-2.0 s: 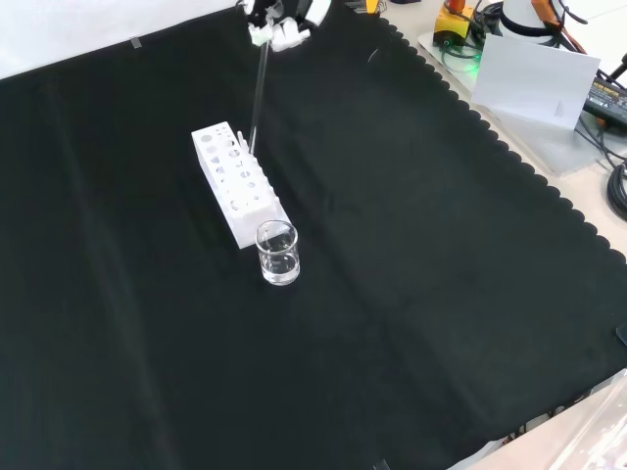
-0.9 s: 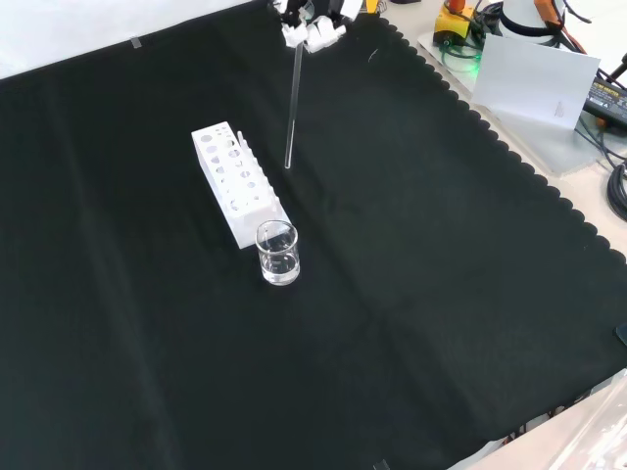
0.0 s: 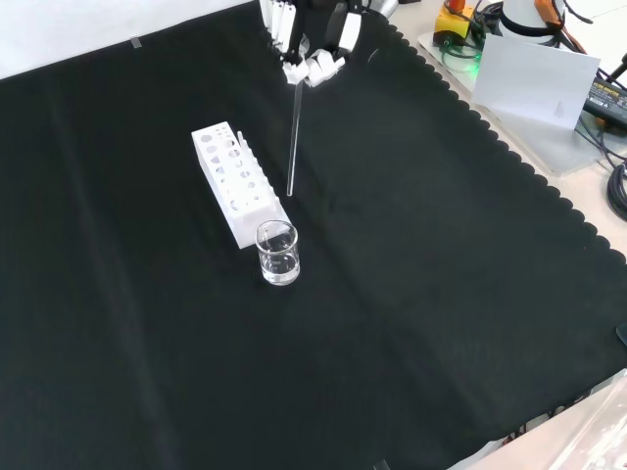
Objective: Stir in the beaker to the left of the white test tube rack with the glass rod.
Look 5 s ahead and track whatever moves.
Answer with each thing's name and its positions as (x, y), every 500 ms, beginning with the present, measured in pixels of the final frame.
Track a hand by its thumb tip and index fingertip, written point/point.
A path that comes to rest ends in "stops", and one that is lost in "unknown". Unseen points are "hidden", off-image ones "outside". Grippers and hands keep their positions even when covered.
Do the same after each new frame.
glass rod: (296, 119) (290, 140) (283, 159) (279, 172) (276, 185) (274, 196) (279, 201) (281, 207) (265, 205) (270, 204) (276, 204)
white and black robot hand: (309, 81)/(294, 77) (302, 104)/(286, 101) (295, 124)/(279, 122) (290, 140)/(275, 140) (286, 156)/(270, 157) (284, 169)/(268, 172) (289, 176)/(273, 179) (290, 184)/(275, 187) (273, 182)/(257, 184) (279, 182)/(263, 185) (285, 182)/(270, 185)

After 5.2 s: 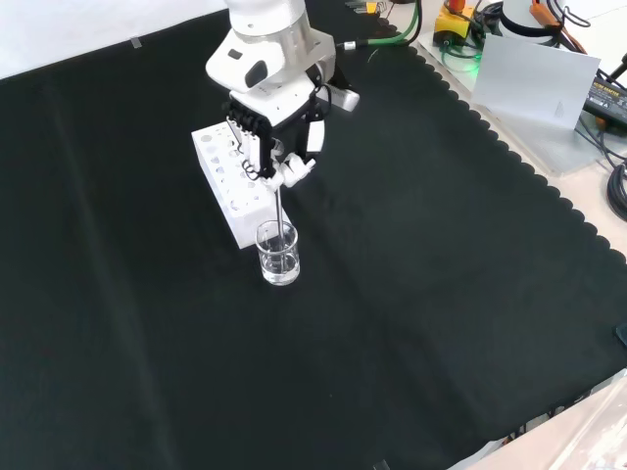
glass rod: (278, 204) (258, 197) (264, 186) (285, 185) (281, 196) (267, 197) (269, 191) (283, 191) (286, 191) (284, 186) (281, 180)
white and black robot hand: (288, 182)/(272, 185) (265, 173)/(249, 175) (270, 158)/(254, 160) (293, 158)/(278, 161) (290, 171)/(274, 175) (276, 173)/(260, 176) (278, 164)/(262, 167) (293, 165)/(277, 169) (297, 165)/(281, 169) (294, 159)/(278, 162) (291, 152)/(275, 155)

